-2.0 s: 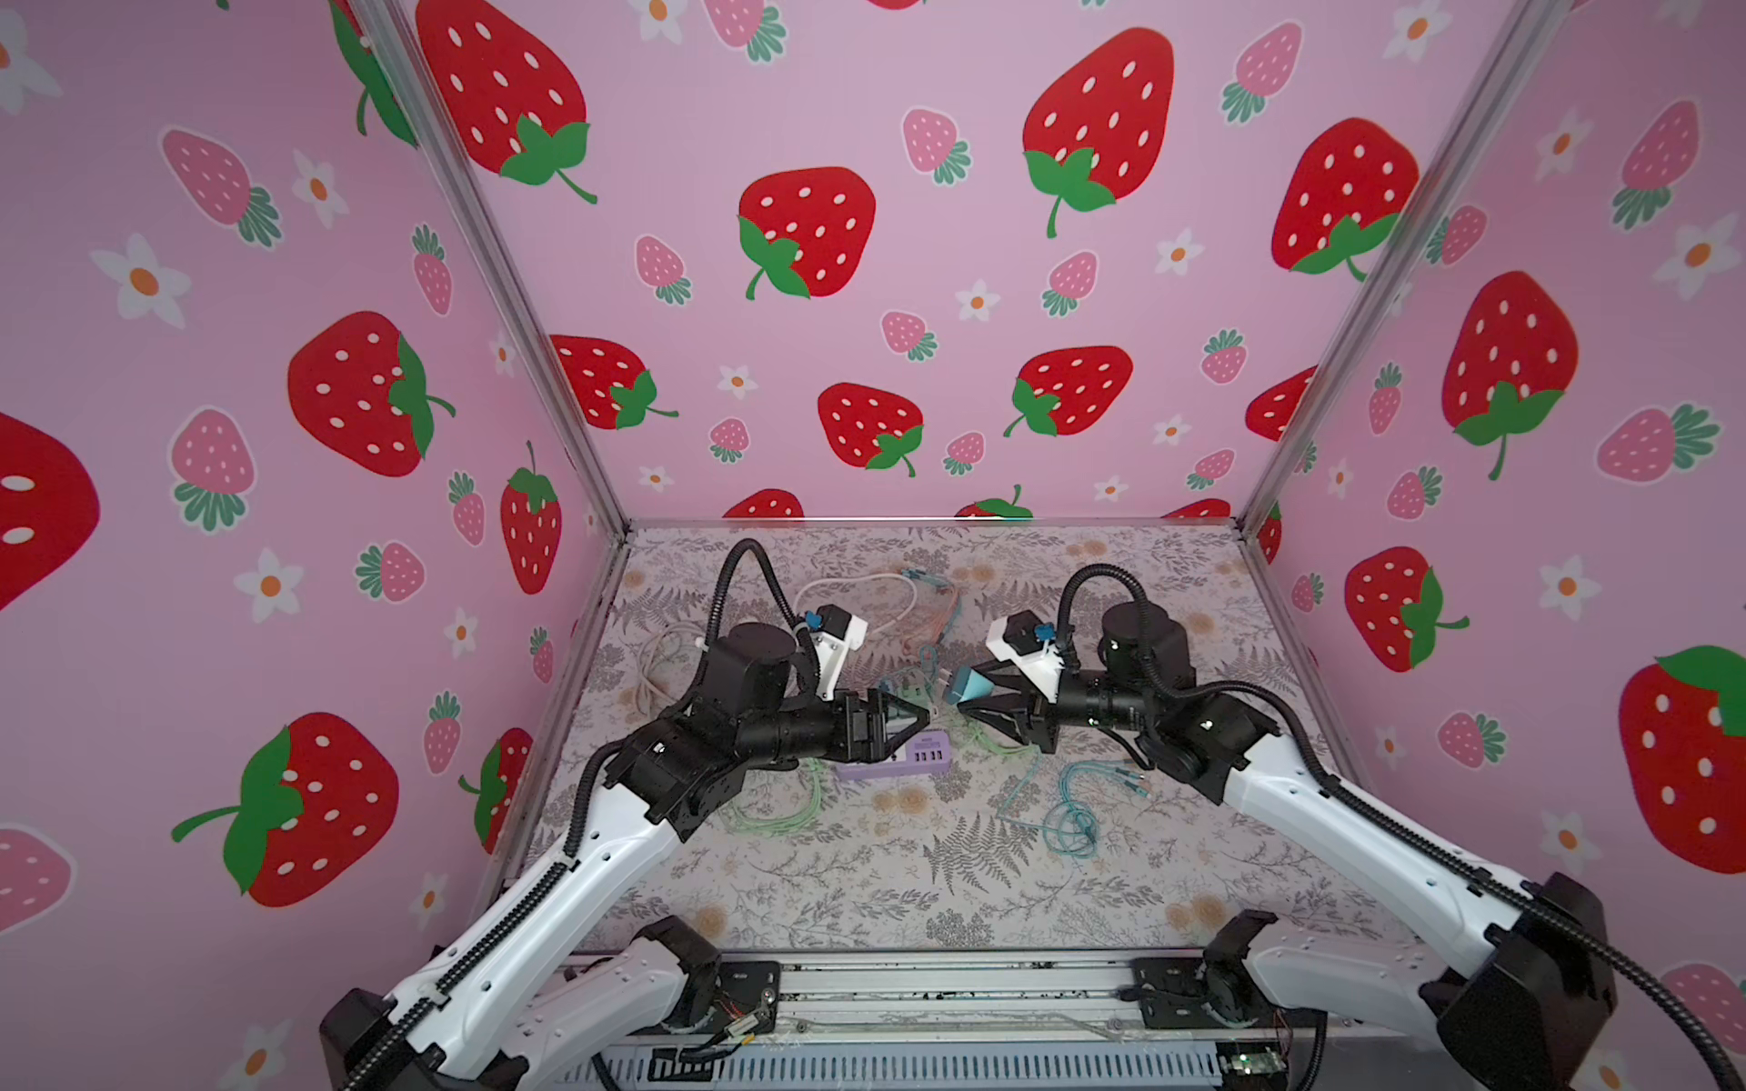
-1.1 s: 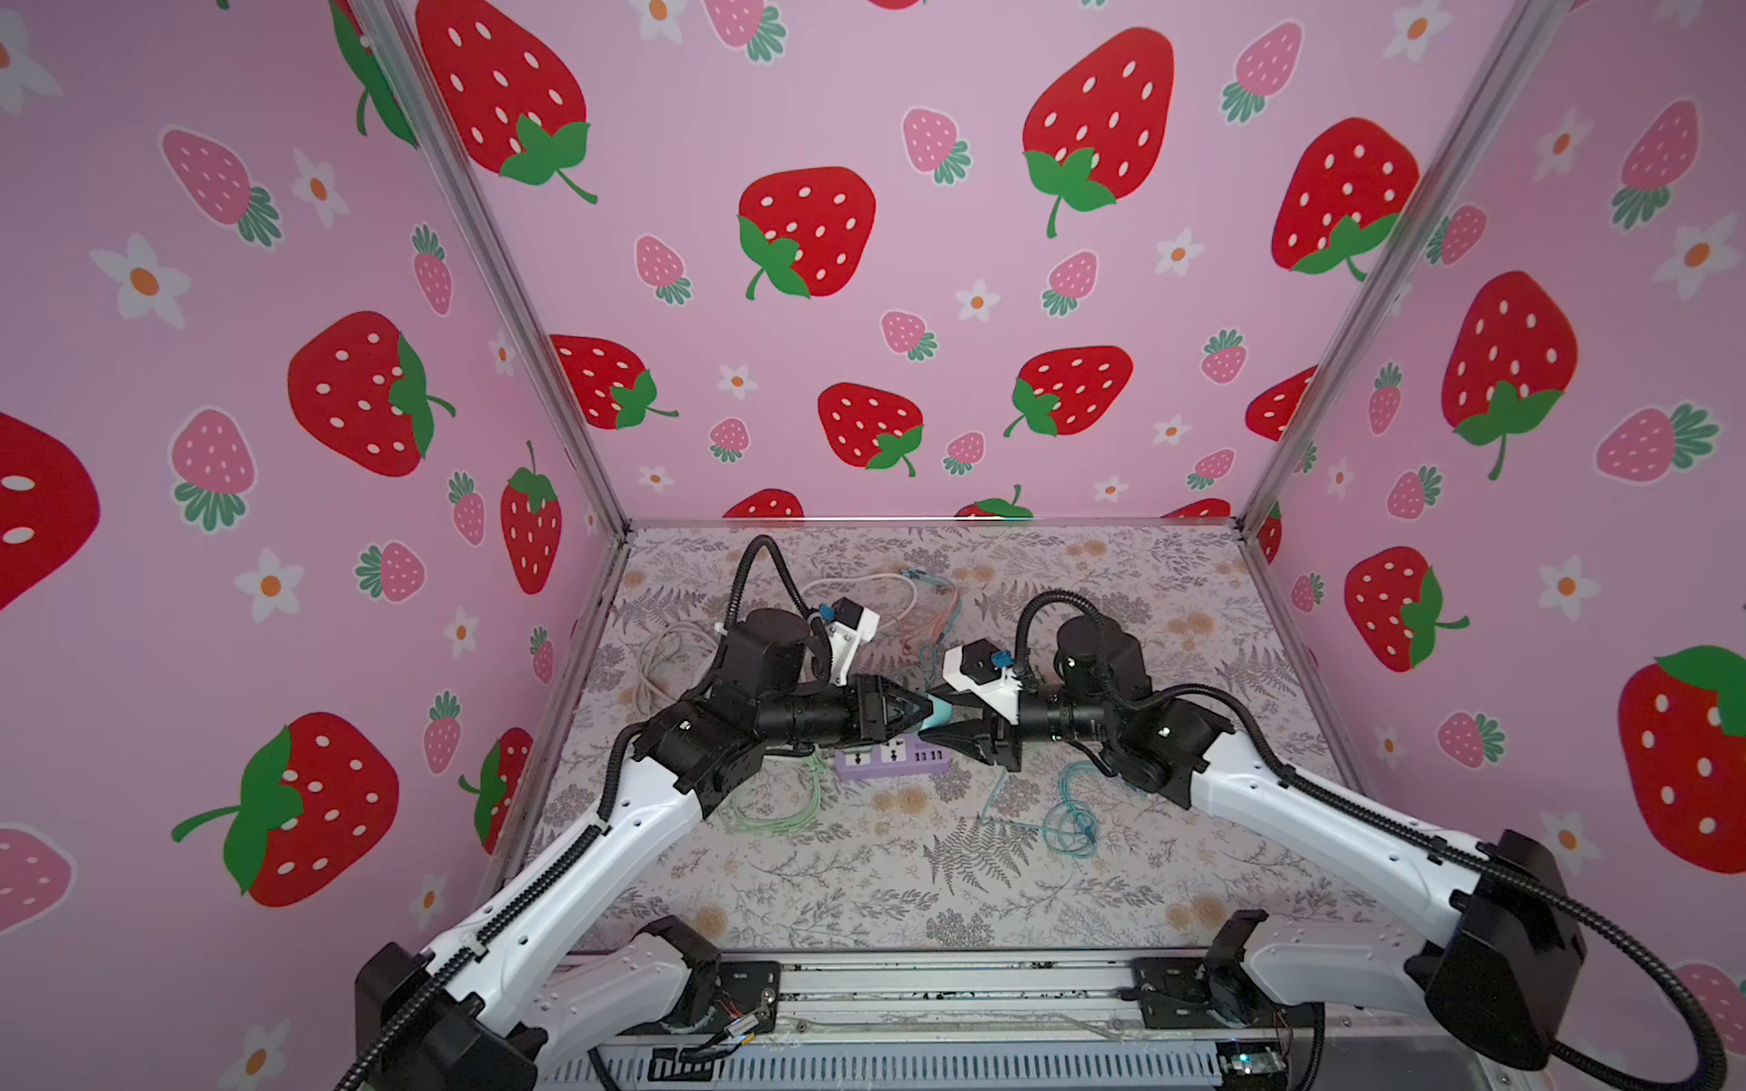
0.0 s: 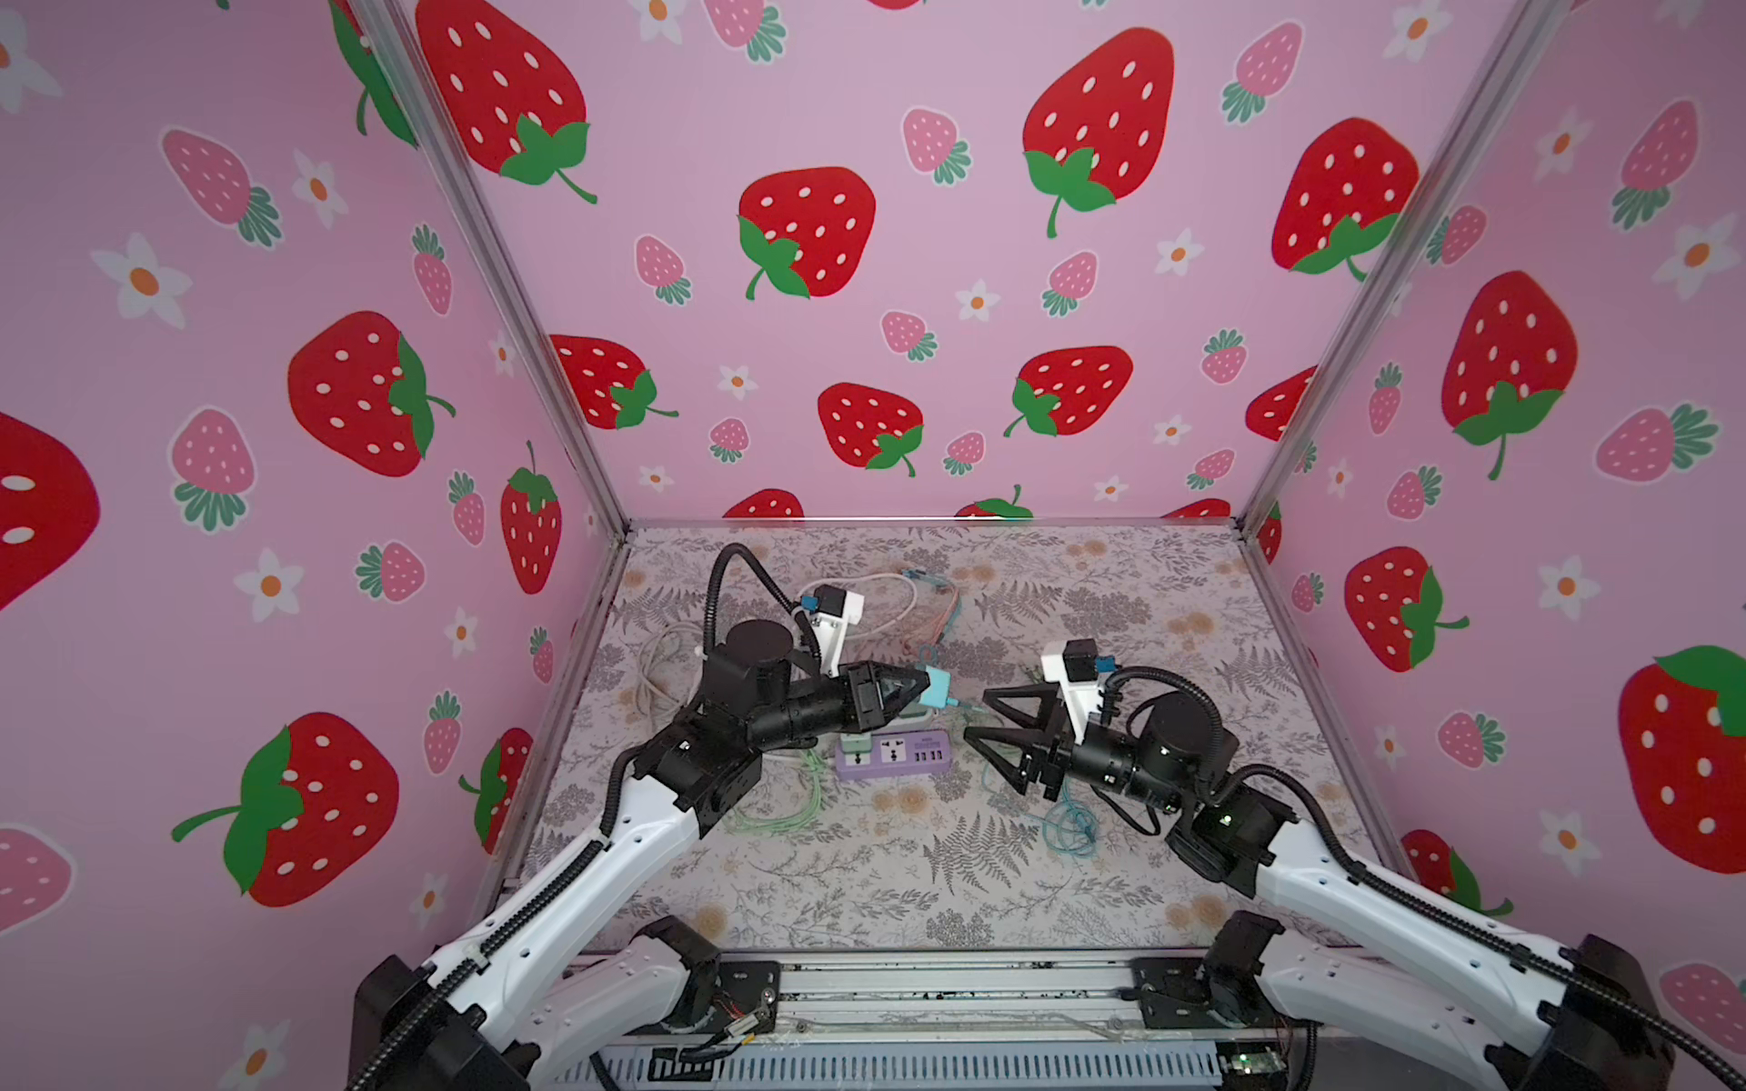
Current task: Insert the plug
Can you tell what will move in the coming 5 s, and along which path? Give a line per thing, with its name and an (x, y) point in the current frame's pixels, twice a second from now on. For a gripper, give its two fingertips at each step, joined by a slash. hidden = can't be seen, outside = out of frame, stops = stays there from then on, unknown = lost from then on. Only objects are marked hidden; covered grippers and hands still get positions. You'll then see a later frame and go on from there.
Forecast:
teal charger plug: (933, 687) (940, 653) (940, 650) (938, 657) (938, 670) (936, 681) (935, 686) (932, 680) stops
right gripper: (982, 693)/(963, 734) (966, 679)/(958, 709) (955, 661)/(948, 682) (946, 651)/(939, 667) stops

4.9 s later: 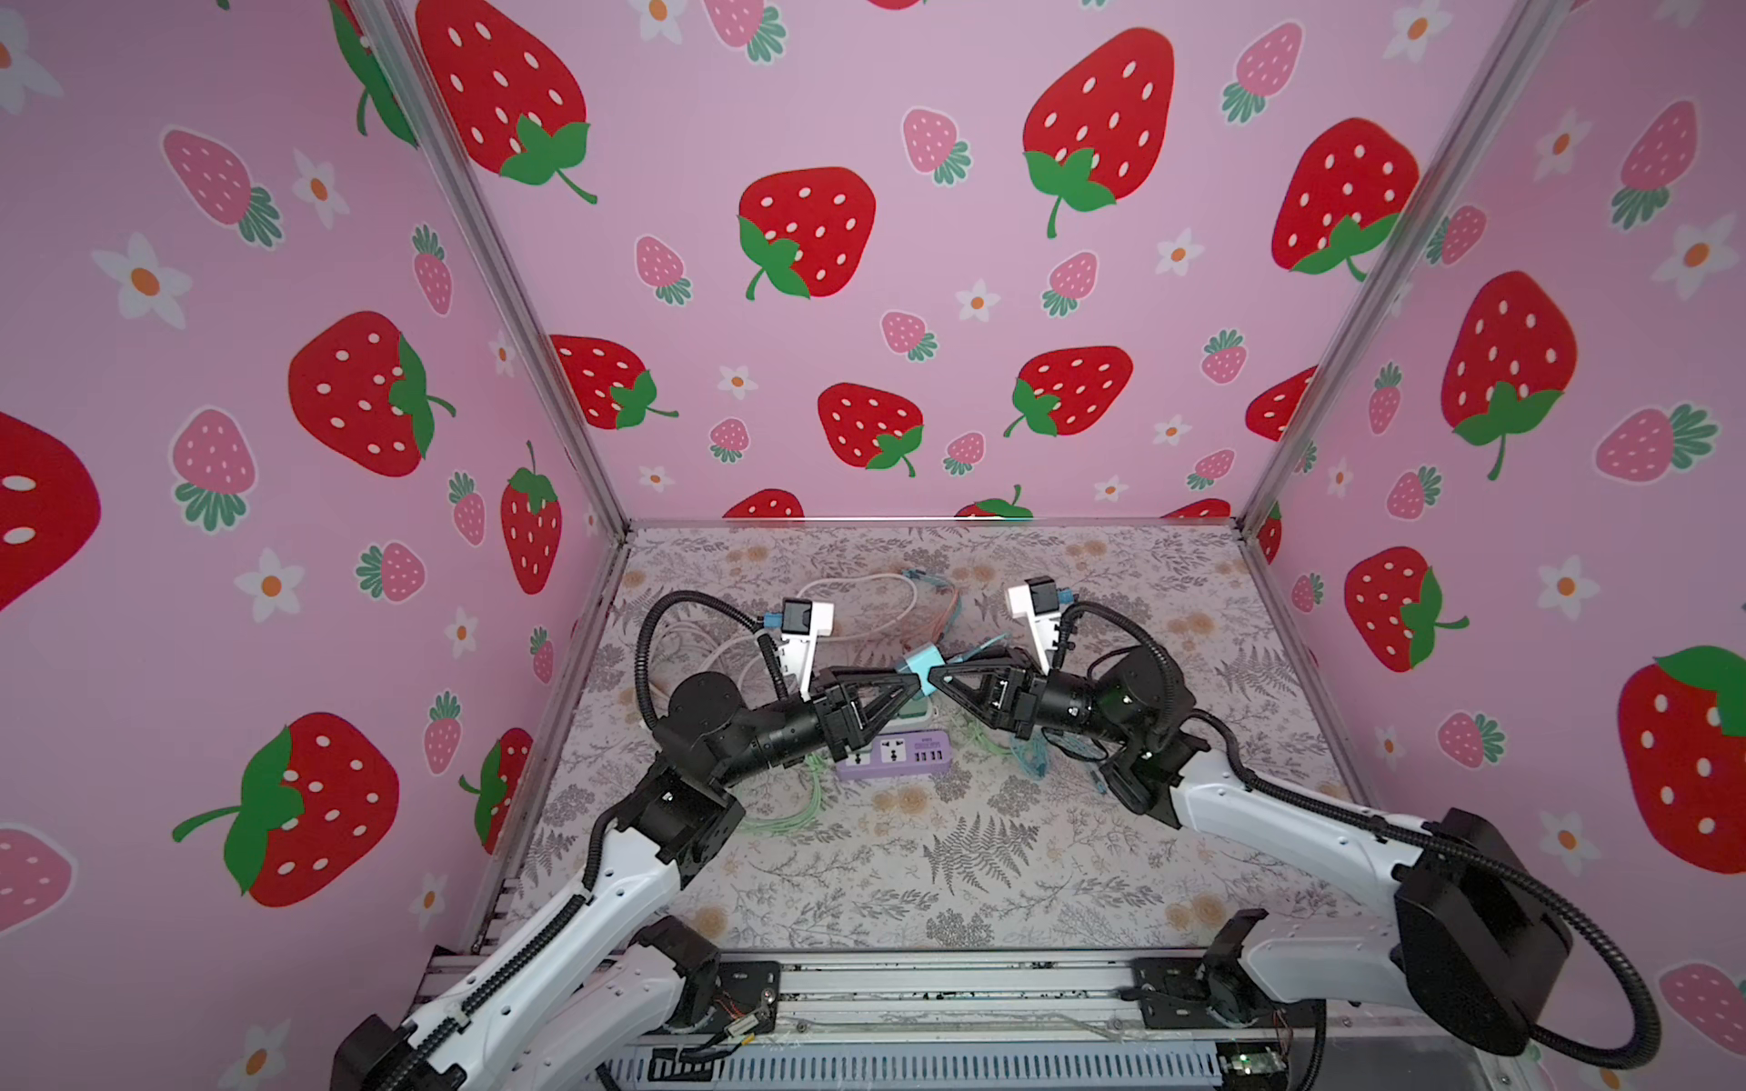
teal charger plug: (925, 668) (925, 671) (937, 652) (921, 700) (908, 713) (898, 716) (891, 721) stops
left gripper: (919, 676)/(919, 687) (919, 687)/(917, 701) (874, 719)/(871, 730) (843, 748)/(840, 761) (844, 756)/(839, 771) stops
right gripper: (938, 660)/(930, 676) (936, 663)/(927, 679) (950, 644)/(937, 660) (931, 692)/(920, 711) (917, 704)/(906, 724) (909, 708)/(899, 730) (902, 713)/(893, 734) stops

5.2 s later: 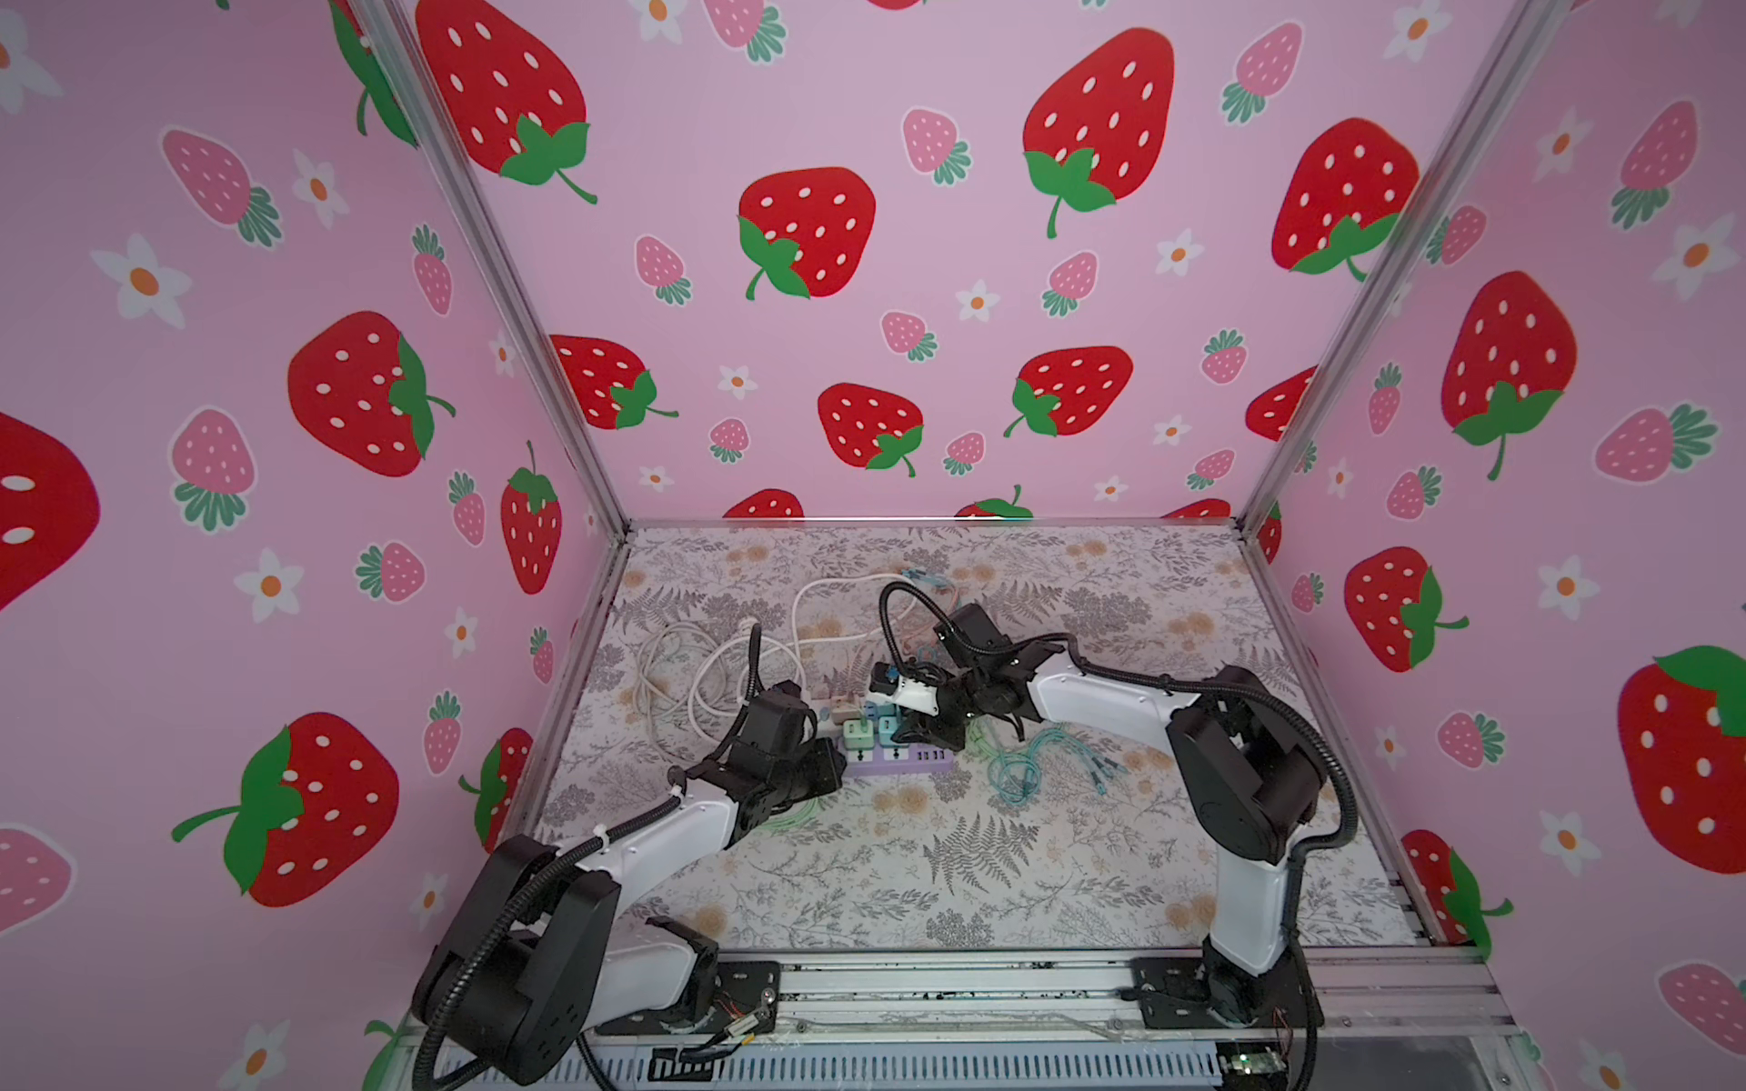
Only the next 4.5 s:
left gripper: (846, 756)/(843, 775) (849, 752)/(843, 771) (833, 746)/(827, 769) (800, 734)/(799, 767) (759, 707)/(768, 747) (739, 692)/(750, 733) (744, 681)/(754, 720) (754, 675)/(761, 715) stops
right gripper: (898, 720)/(892, 739) (898, 718)/(890, 739) (898, 717)/(891, 739) (902, 717)/(897, 750) (916, 735)/(913, 783) (974, 698)/(952, 734) (1070, 687)/(1057, 728) (1142, 678)/(1138, 726) (1143, 665)/(1138, 714) (1138, 663)/(1132, 712)

